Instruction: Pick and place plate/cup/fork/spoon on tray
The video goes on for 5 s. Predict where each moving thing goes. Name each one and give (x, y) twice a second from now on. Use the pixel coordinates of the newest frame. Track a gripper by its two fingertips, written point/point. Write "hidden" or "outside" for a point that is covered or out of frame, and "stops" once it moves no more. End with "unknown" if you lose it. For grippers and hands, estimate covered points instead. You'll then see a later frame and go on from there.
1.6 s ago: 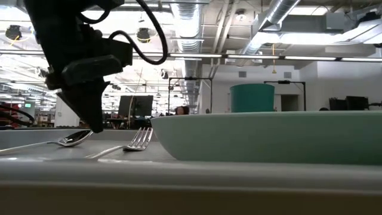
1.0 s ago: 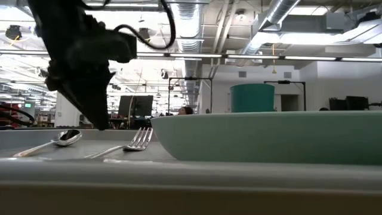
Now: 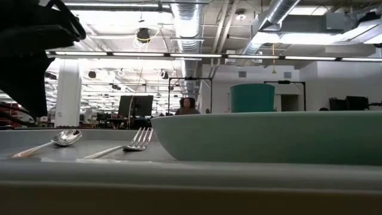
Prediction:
metal spoon with pale orange handle: (50, 143) (50, 144) (50, 144) (52, 144) (56, 144) (60, 144) stops
robot's left gripper: (42, 116)/(42, 116) (54, 126)/(54, 126) (58, 136)/(58, 136) (67, 137)/(67, 137) (77, 137)/(77, 137) (84, 136)/(84, 136) (100, 113)/(100, 113) (139, 112)/(139, 112) (146, 124)/(152, 121) (158, 122)/(155, 123) (151, 126)/(143, 123)

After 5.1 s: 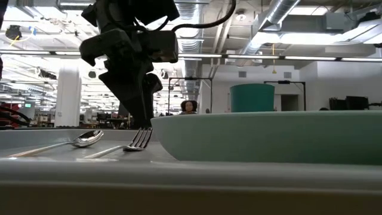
metal fork with pale orange handle: (121, 146) (121, 146) (121, 146) (118, 146) (70, 140) (109, 143) (103, 143) stops
robot's left gripper: (151, 126)/(144, 123) (152, 133)/(145, 129) (153, 133)/(149, 131) (146, 134)/(146, 134) (134, 136)/(134, 136) (138, 128)/(138, 128) (137, 128)/(137, 128) (132, 129)/(132, 129) (132, 129)/(132, 129) (134, 129)/(131, 129) (160, 65)/(156, 61)

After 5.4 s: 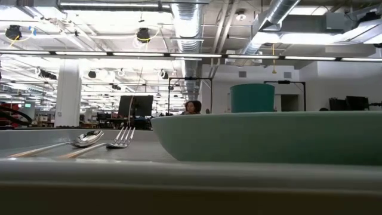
robot's left gripper: outside outside outside (97, 16)/(91, 5) (93, 36)/(86, 27) (92, 41)/(85, 31) (91, 44)/(85, 35) stops
robot's right gripper: outside outside outside (328, 2)/(325, 5) (320, 31)/(318, 33) (312, 47)/(310, 49) stops

